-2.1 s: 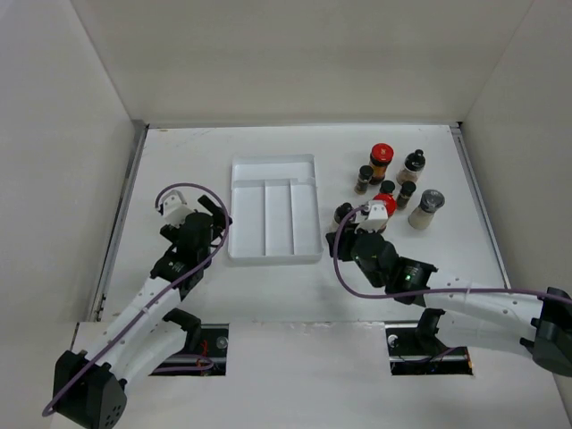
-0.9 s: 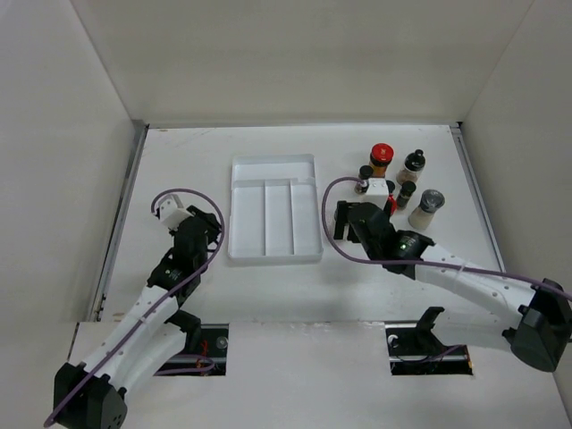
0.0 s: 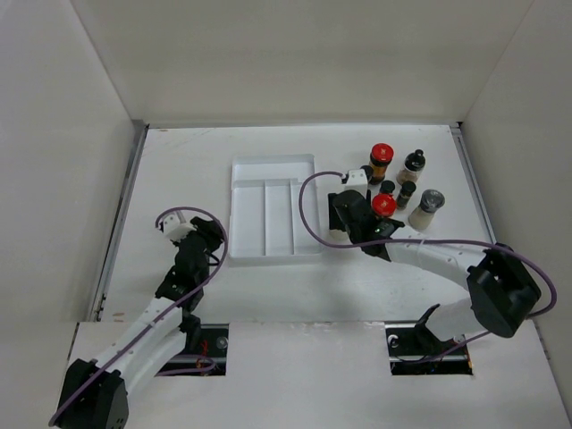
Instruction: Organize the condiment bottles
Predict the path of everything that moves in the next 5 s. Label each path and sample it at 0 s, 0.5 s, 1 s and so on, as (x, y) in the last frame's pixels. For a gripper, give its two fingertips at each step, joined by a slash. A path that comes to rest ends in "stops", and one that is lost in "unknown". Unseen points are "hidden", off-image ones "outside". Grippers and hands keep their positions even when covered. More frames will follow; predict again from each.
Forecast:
black-capped bottle of white powder: (341, 221) (335, 191) (271, 161) (252, 160) stops
sauce jar with tabbed red lid: (380, 214) (380, 214) (380, 214) hidden (380, 214) (380, 214) (380, 214) (380, 214) (380, 214) (377, 213) (337, 191)
robot's right gripper: (334, 213)/(354, 211) (327, 180)/(348, 178) (264, 150)/(284, 147) (244, 150)/(263, 147) (235, 164)/(260, 157) (297, 139)/(306, 138) (366, 181)/(397, 186) (364, 192)/(394, 198) (368, 207)/(395, 213) (368, 204)/(391, 209) (328, 172)/(353, 174)

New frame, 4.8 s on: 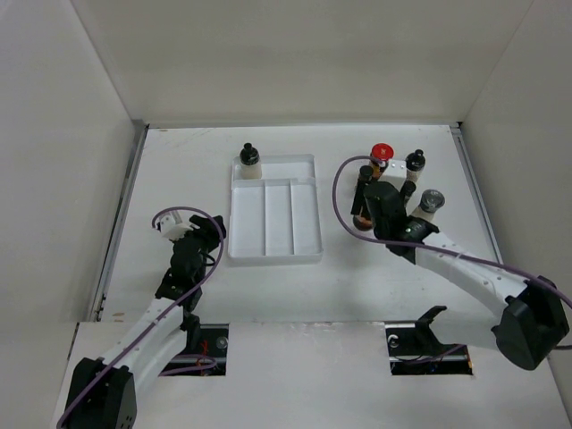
sauce jar with tabbed red lid: (369, 210) (295, 167) (280, 160) stops
sauce jar with round red lid: (380, 164) (380, 164) (380, 164) (380, 164) (380, 164) (380, 164) (380, 164) (380, 164) (374, 149) (328, 140) (309, 150)
robot's right gripper: (358, 196)/(382, 199) (282, 151)/(305, 150) (265, 147)/(287, 145) (264, 152)/(290, 149) (323, 113)/(335, 114) (369, 141)/(398, 148) (367, 151)/(394, 158) (370, 152)/(391, 157) (369, 138)/(391, 143) (321, 125)/(343, 127) (298, 136)/(319, 137)

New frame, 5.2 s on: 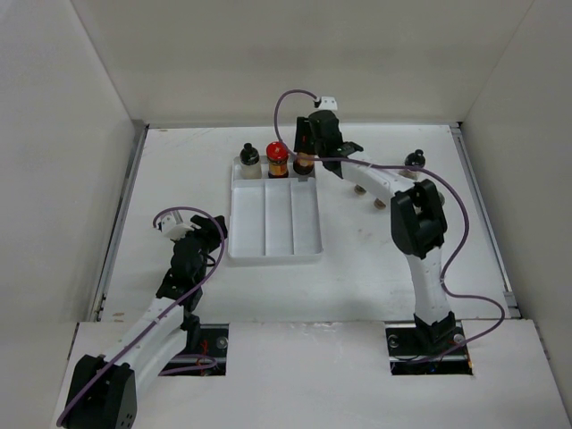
grey-lidded glass shaker: (426, 209) (426, 209) hidden (426, 209) (426, 209) hidden (286, 186) (249, 191) stops
robot's left gripper: (207, 225)/(220, 216) (207, 224)/(220, 216) (207, 223)/(220, 215) (212, 226)/(224, 217) (211, 226)/(223, 217) (211, 226)/(223, 217) (208, 224)/(221, 215) (198, 228)/(209, 217) stops
robot's right gripper: (297, 140)/(318, 141) (290, 141)/(315, 142) (368, 138)/(375, 140) (423, 185)/(450, 202) (422, 193)/(441, 206) (434, 177)/(453, 191) (303, 169)/(326, 168) (238, 188)/(257, 182) (234, 186)/(261, 179) (375, 130)/(391, 136) (399, 160)/(424, 171)

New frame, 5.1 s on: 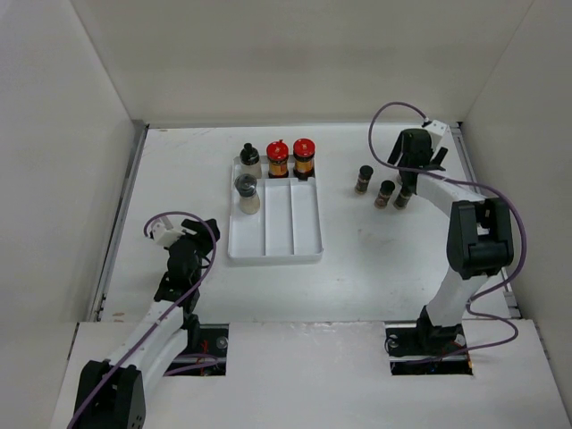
black-capped bottle of tan powder: (411, 168) (411, 167) (421, 139) (301, 169) (279, 186) (278, 192) stops
small dark-labelled spice jar: (364, 180) (364, 180) (364, 180) (364, 180) (364, 180) (364, 180) hidden (364, 180) (363, 180) (356, 178) (311, 175)
robot's right gripper: (402, 157)/(427, 167) (406, 157)/(424, 165) (421, 130)/(440, 141) (293, 159)/(314, 158) (270, 180)/(290, 177) (267, 185)/(294, 181) (361, 141)/(376, 145) (362, 161)/(384, 165) (357, 165)/(374, 167) (353, 167)/(366, 168) (301, 166)/(315, 164)

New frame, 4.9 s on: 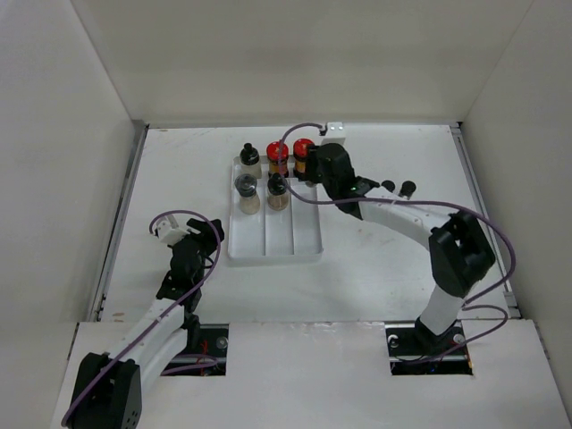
small dark-labelled spice jar: (312, 173) (303, 187) (303, 188) (303, 188) (303, 188) (303, 188) (303, 188) hidden (303, 188) stops
small jar of reddish spice: (384, 195) (384, 195) (384, 195) (384, 195) (379, 193) (364, 192) (316, 199) (305, 204) stops
robot's right gripper: (308, 163)/(321, 162) (293, 178)/(312, 176) (330, 164)/(343, 165) (377, 173)/(397, 180) (381, 181)/(396, 185) (354, 177)/(368, 179) (305, 190)/(319, 188) (297, 194)/(312, 192) (323, 174)/(348, 176) (405, 173)/(427, 186) (403, 179)/(414, 186)

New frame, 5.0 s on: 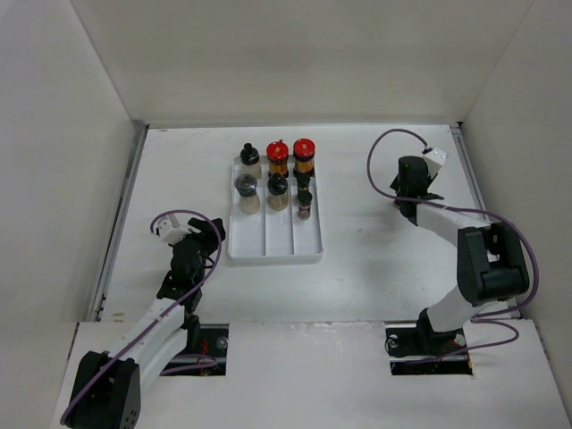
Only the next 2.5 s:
small jar of beige spice: (403, 194) (366, 189) (320, 219) (305, 232) stops
robot's left gripper: (206, 229)/(218, 219) (206, 230)/(219, 219) (203, 230)/(219, 217) (198, 233)/(220, 215) (194, 234)/(217, 216) (196, 238)/(219, 218)
robot's right gripper: (403, 179)/(414, 186) (365, 175)/(379, 179) (304, 214)/(318, 212) (292, 222)/(310, 218) (312, 200)/(342, 200) (362, 209)/(390, 218)

